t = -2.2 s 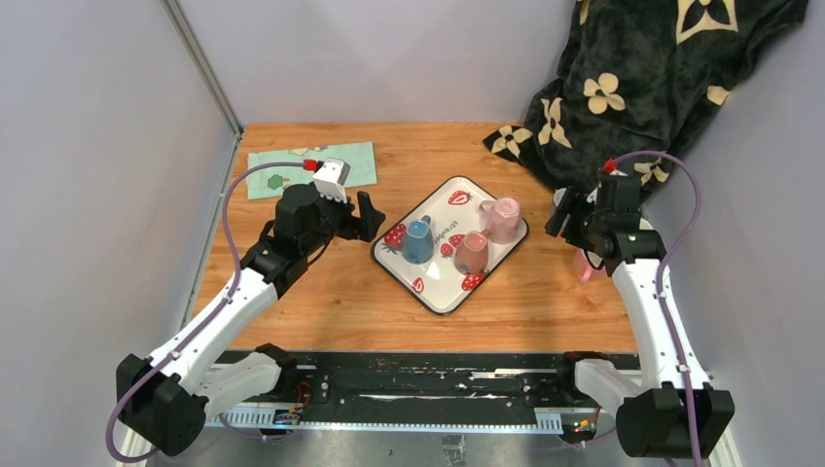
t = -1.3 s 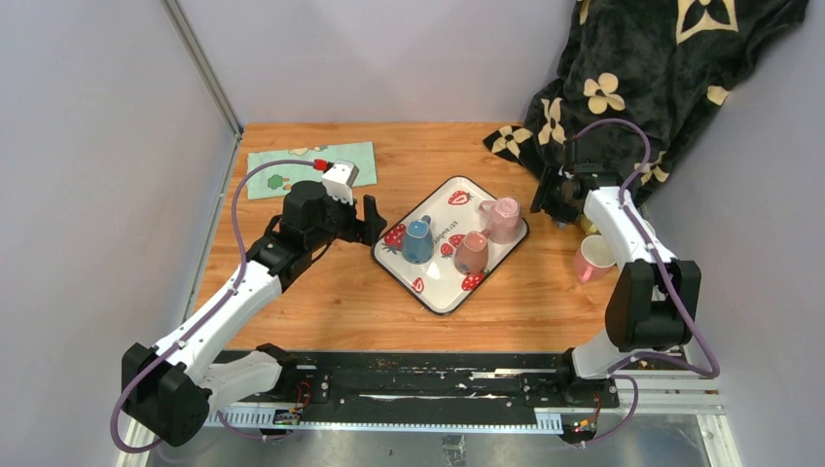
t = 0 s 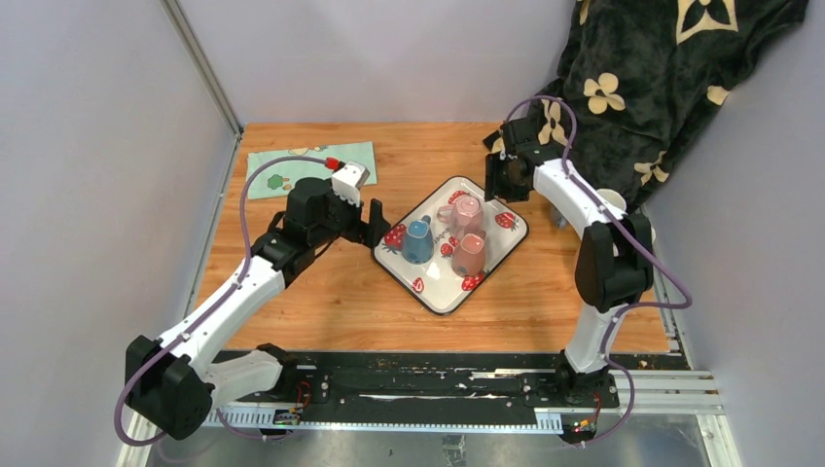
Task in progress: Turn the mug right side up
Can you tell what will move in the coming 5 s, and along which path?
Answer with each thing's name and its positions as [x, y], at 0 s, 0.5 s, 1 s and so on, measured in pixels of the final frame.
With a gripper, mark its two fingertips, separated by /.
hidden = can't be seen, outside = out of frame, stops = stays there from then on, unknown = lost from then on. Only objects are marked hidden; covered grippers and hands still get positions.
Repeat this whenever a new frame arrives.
robot's left gripper: [361, 210]/[390, 224] [393, 188]/[417, 209] [431, 169]/[436, 202] [441, 182]/[440, 209] [447, 184]/[447, 207] [450, 196]/[449, 218] [450, 203]/[448, 224] [453, 207]/[450, 225] [452, 210]/[450, 220] stops
robot's right gripper: [488, 199]/[507, 200] [518, 201]/[540, 204] [513, 228]/[533, 229] [512, 231]/[532, 232] [512, 235]/[532, 235] [512, 239]/[533, 239] [513, 241]/[534, 242] stops

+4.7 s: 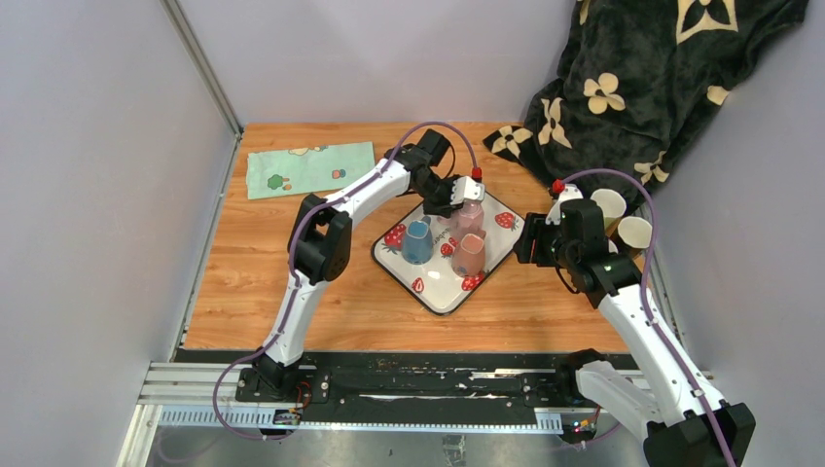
light pink faceted mug: [467, 217] [470, 214] [474, 200] [475, 166] [448, 146] [406, 154] [390, 159] [390, 162] [399, 166] [407, 170] [409, 170]
robot's left gripper: [451, 213]/[450, 218] [455, 209]/[454, 215] [460, 198]/[460, 203] [458, 163]/[461, 168] [423, 151]/[427, 156] [394, 171]/[398, 174] [384, 177]/[387, 180] [381, 172]/[383, 176] [402, 182]/[404, 187] [410, 185]/[411, 191] [412, 186]/[413, 191]
robot's right gripper: [515, 246]/[535, 247] [515, 247]/[535, 247] [515, 248]/[535, 248] [519, 238]/[540, 239] [501, 224]/[519, 224] [467, 221]/[482, 217] [442, 207]/[453, 197] [439, 203]/[448, 187] [437, 213]/[441, 189] [431, 207]/[433, 187] [424, 197]/[424, 184]

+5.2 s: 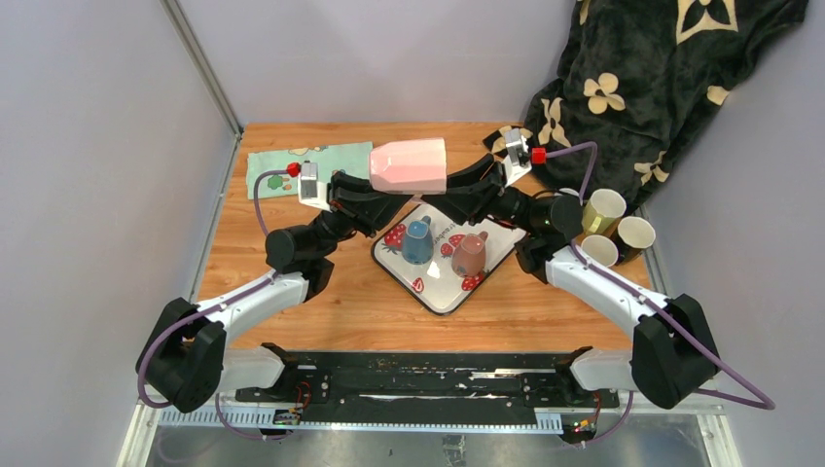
light pink faceted mug: [409, 168] [406, 164] [406, 163] [405, 161] [406, 162] [407, 164] [408, 164] [409, 164] [417, 165] [426, 166] [452, 163]
robot's left gripper: [411, 183]/[412, 189] [411, 182]/[412, 187] [411, 181]/[412, 187] [411, 180]/[412, 186] [412, 181]/[412, 186] [413, 182]/[414, 188] [413, 183]/[414, 188] [415, 185]/[416, 196] [417, 184]/[419, 203] [423, 189]/[427, 208] [414, 191]/[426, 209]
robot's right gripper: [422, 193]/[422, 183] [419, 188]/[420, 181] [419, 186]/[419, 180] [418, 184]/[418, 179] [419, 184]/[419, 179] [418, 187]/[419, 177] [419, 185]/[419, 180] [423, 187]/[424, 183] [432, 188]/[433, 183] [441, 189]/[443, 184] [466, 183]/[470, 179]

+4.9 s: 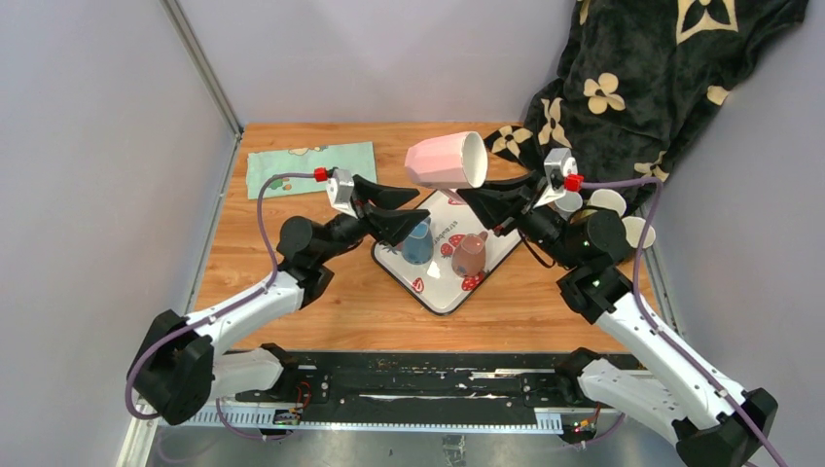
light pink faceted mug: [447, 163] [488, 166] [516, 165] [527, 165] [531, 171] [534, 181] stops
robot's left gripper: [418, 191]/[428, 209] [396, 200]/[414, 216] [387, 215]/[406, 233] [387, 220]/[404, 239] [387, 222]/[404, 242] [389, 224]/[405, 244] [390, 224]/[406, 246] [389, 223]/[406, 246] [388, 223]/[407, 246] [381, 212]/[405, 232] [388, 186]/[415, 197]
robot's right gripper: [460, 185]/[464, 181] [503, 186]/[509, 184] [524, 184]/[529, 183] [533, 174]/[538, 174] [533, 183]/[537, 183] [537, 190]/[542, 190] [537, 193]/[542, 192] [535, 193]/[546, 193] [541, 178]/[553, 179] [541, 180]/[553, 181] [531, 201]/[542, 202]

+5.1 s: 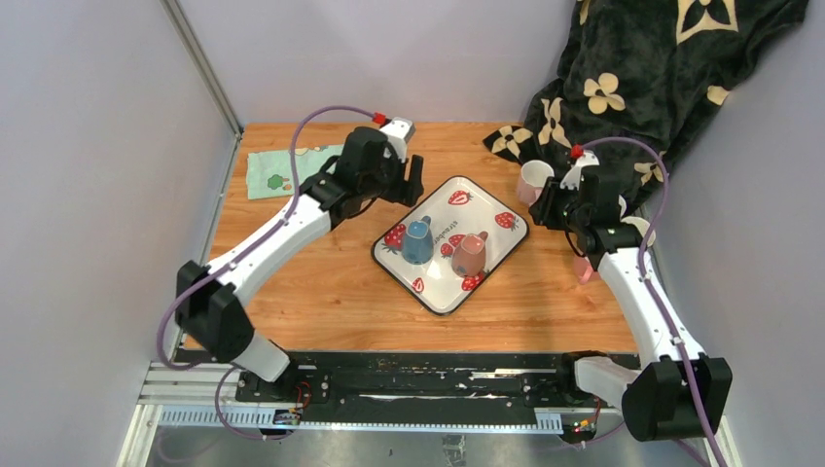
blue mug: [418, 241] [418, 241] [418, 241] [417, 241] [415, 241] [411, 236] [418, 231] [418, 228] [415, 221] stops
robot's left gripper: [397, 180]/[422, 190] [409, 194]/[430, 203] [410, 206]/[429, 214] [415, 215]/[430, 222] [420, 220]/[428, 223] [424, 221]/[429, 223] [429, 212]/[434, 214] [430, 209]/[434, 211] [428, 204]/[431, 208] [419, 193]/[424, 197] [425, 215]/[428, 221]
robot's right gripper: [530, 209]/[541, 210] [532, 216]/[543, 217] [532, 217]/[543, 218] [532, 217]/[543, 218] [532, 217]/[543, 218] [532, 217]/[543, 218] [532, 217]/[543, 218] [529, 216]/[539, 217] [509, 210]/[517, 211] [502, 212]/[509, 217] [489, 215]/[494, 222]

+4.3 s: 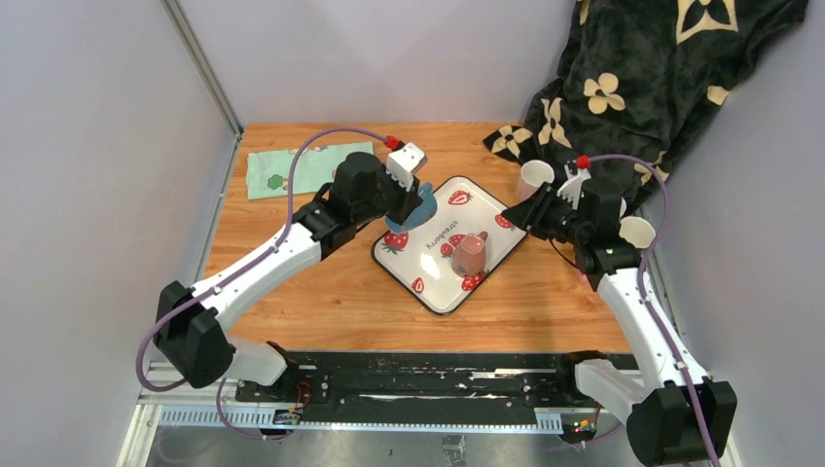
blue mug: [411, 210] [413, 216] [415, 221] [414, 217] [415, 216] [415, 217] [415, 218] [415, 216] [415, 214] [423, 209] [441, 196]
robot's left gripper: [418, 195]/[423, 199] [424, 206]/[428, 211] [422, 227]/[424, 233] [419, 227]/[421, 233] [423, 227]/[424, 234] [424, 230]/[425, 236] [425, 231]/[426, 237] [426, 231]/[426, 237] [428, 228]/[429, 240] [421, 229]/[425, 260] [409, 229]/[419, 261]
robot's right gripper: [502, 212]/[510, 216] [494, 214]/[500, 220] [475, 220]/[481, 229] [457, 224]/[463, 234] [446, 219]/[452, 231] [435, 217]/[441, 229] [428, 219]/[433, 230] [425, 225]/[428, 231] [426, 224]/[428, 228] [432, 219]/[434, 222] [446, 206]/[449, 209]

